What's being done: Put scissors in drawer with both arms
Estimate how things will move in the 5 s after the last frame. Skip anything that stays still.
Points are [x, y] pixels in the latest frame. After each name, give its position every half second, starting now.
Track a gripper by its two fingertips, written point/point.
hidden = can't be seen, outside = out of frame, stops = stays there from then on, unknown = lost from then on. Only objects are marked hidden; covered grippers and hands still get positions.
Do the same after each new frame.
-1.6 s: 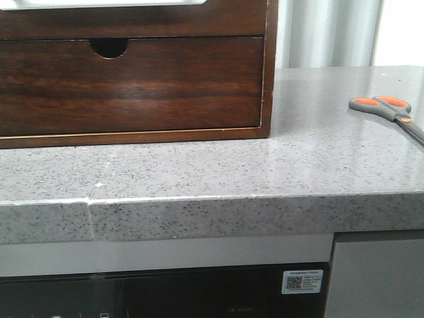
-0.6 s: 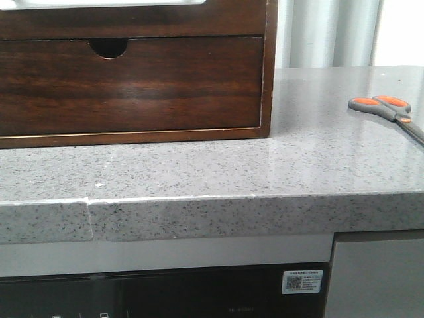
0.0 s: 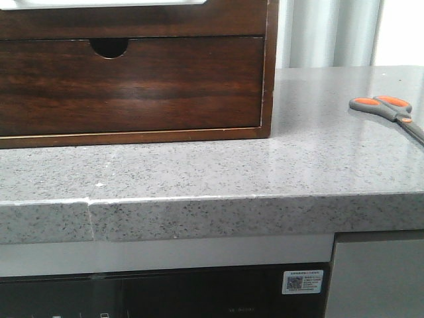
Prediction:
left gripper: outside outside outside outside outside outside outside [51, 7]/[32, 0] [64, 9]/[47, 0] [48, 5]/[41, 0] [20, 7]/[15, 0]

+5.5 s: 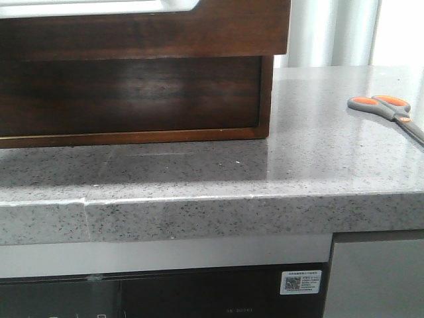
scissors with grey and orange handles: [391, 115] [391, 115] [391, 115] [391, 115] [391, 115] [391, 115] [391, 115] [390, 83] [389, 30] hidden hidden
right gripper: outside outside outside outside [397, 76]/[403, 79] [393, 98]/[412, 99] [389, 122]/[420, 120] [391, 94]/[418, 94] [396, 42]/[416, 46] outside outside

